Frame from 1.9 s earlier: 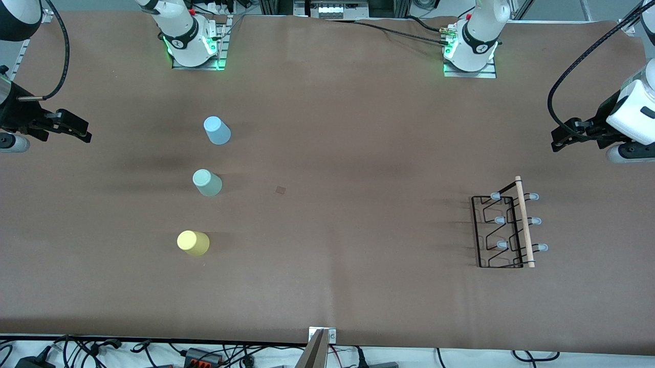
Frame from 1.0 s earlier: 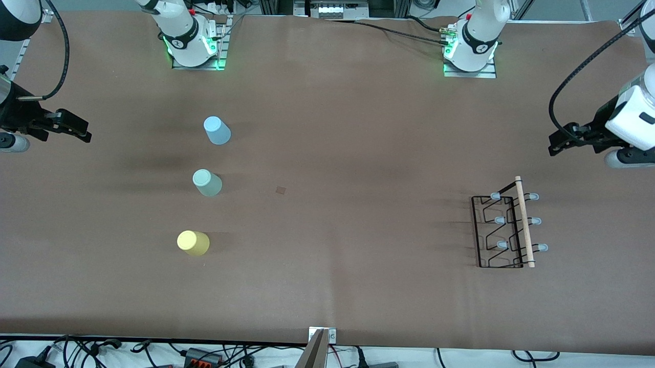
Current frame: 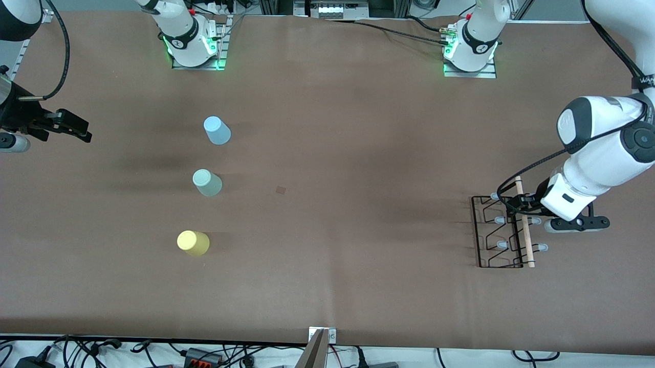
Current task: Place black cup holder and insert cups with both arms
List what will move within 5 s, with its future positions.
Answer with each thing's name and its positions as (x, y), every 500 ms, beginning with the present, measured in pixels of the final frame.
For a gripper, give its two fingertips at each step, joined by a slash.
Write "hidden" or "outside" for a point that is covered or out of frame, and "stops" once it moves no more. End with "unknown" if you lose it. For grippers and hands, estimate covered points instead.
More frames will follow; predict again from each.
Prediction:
black wire cup holder with wooden handle: (507, 226) (507, 226) (507, 226) (506, 226) (486, 221) (419, 207) (346, 194) (316, 191) stops
pale green cup: (208, 183) (208, 183) (208, 183) (208, 183) (208, 183) (208, 183) (208, 183) (208, 183) (208, 183) (205, 188) (227, 179)
robot's left gripper: (510, 215)/(541, 213) (509, 219)/(538, 217) (511, 221)/(528, 220) (518, 221)/(526, 221) (501, 217)/(506, 217) (425, 200)/(430, 201) (339, 180)/(344, 181) (309, 177)/(314, 178) (307, 184)/(316, 185) (335, 195)/(369, 194) (485, 202)/(523, 193)
robot's right gripper: (49, 138)/(88, 139) (49, 138)/(88, 139) (50, 138)/(89, 140) (66, 146)/(103, 146) (136, 170)/(169, 167) (166, 183)/(196, 184) (181, 179)/(208, 183) (186, 176)/(212, 180) (189, 175)/(215, 179) (196, 179)/(214, 182) (200, 170)/(220, 173)

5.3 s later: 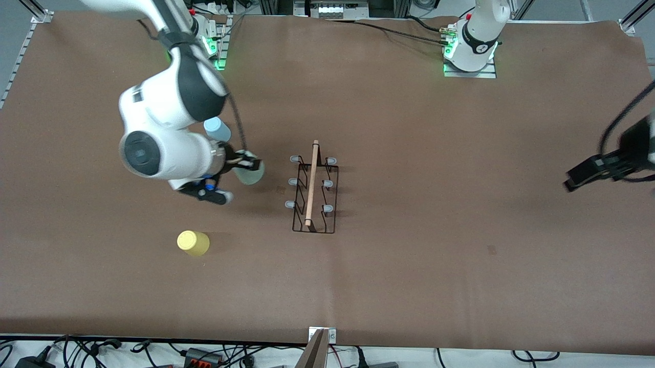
pale green cup: (248, 169) (292, 155) (294, 160) (297, 164) stops
yellow cup: (193, 242) (193, 242) (193, 242) (193, 242) (193, 242) (193, 242) (193, 242) (193, 242) (192, 242) (206, 235) (253, 217)
robot's left gripper: (572, 186)/(613, 177) (579, 180)/(621, 172) (569, 163)/(610, 155) (567, 149)/(606, 143) (566, 146)/(606, 139) (566, 139)/(607, 135) (572, 139)/(613, 135) stops
robot's right gripper: (237, 155)/(258, 161) (281, 140)/(300, 149) (285, 144)/(304, 153) (287, 149)/(306, 158) (267, 163)/(292, 178) (189, 219)/(216, 231) (170, 240)/(199, 245) (174, 243)/(203, 245) (173, 245)/(193, 246) (182, 239)/(203, 238) (236, 219)/(258, 219)

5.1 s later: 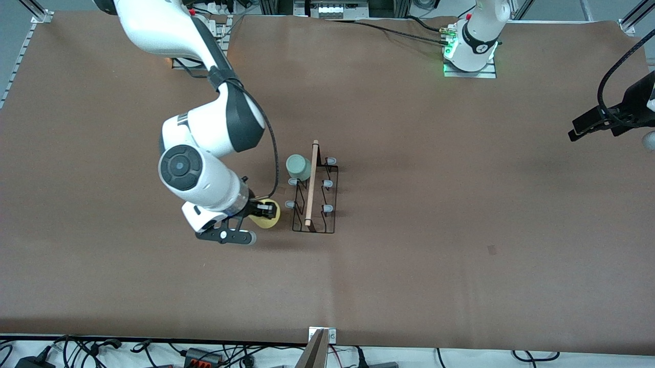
yellow cup: (264, 213) (284, 204) (287, 210) stops
robot's right gripper: (247, 213)/(269, 216) (265, 204)/(285, 210) (269, 209)/(289, 215) (272, 211)/(291, 217) (269, 210)/(297, 218) (230, 210)/(261, 220) (168, 207)/(204, 214) (98, 200)/(134, 208) (46, 169)/(83, 173) (37, 159)/(76, 163) (54, 139)/(91, 141)

